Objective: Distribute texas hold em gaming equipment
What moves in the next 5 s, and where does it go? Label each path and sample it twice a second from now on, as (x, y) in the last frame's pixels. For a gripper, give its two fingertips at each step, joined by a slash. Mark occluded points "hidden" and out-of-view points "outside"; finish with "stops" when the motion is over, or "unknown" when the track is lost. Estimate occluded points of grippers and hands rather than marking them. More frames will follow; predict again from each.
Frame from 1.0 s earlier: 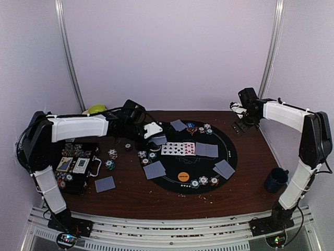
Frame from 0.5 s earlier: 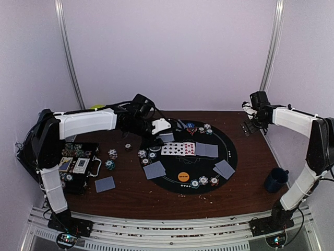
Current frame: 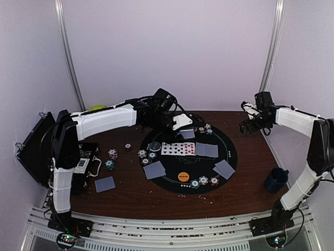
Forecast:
pair of blue-backed playing cards: (186, 134) (191, 135) (195, 138) (197, 139) (198, 139) (197, 141) (197, 142) (204, 136) (224, 139) (233, 139) (232, 137)
left gripper: (182, 139)/(185, 133) (188, 141)/(190, 135) (192, 144)/(194, 137) (193, 145)/(195, 138) (192, 146)/(195, 139) (190, 149)/(195, 142) (185, 153)/(194, 148) (178, 154)/(191, 150) (151, 151)/(165, 146) (131, 151)/(145, 146) (128, 154)/(144, 149)
right gripper: (244, 134)/(241, 128) (218, 132)/(217, 127) (203, 127)/(203, 123) (200, 131)/(199, 126) (196, 139)/(196, 135) (195, 141)/(196, 137) (195, 141)/(195, 138) (207, 135)/(207, 132) (226, 139)/(227, 137) (235, 140)/(235, 138) (233, 138)/(234, 136)

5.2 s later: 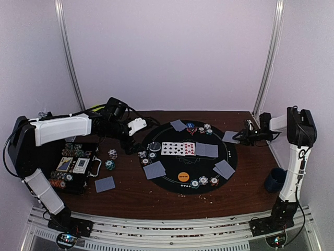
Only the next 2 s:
left gripper: (128, 154)/(145, 149) (129, 154)/(146, 149) (129, 154)/(146, 149) (122, 148)/(137, 141) (99, 133)/(111, 120)
right gripper: (233, 139)/(233, 136) (240, 141)/(233, 135) (242, 140)/(235, 135) (250, 135)/(247, 131) (267, 125)/(261, 116)

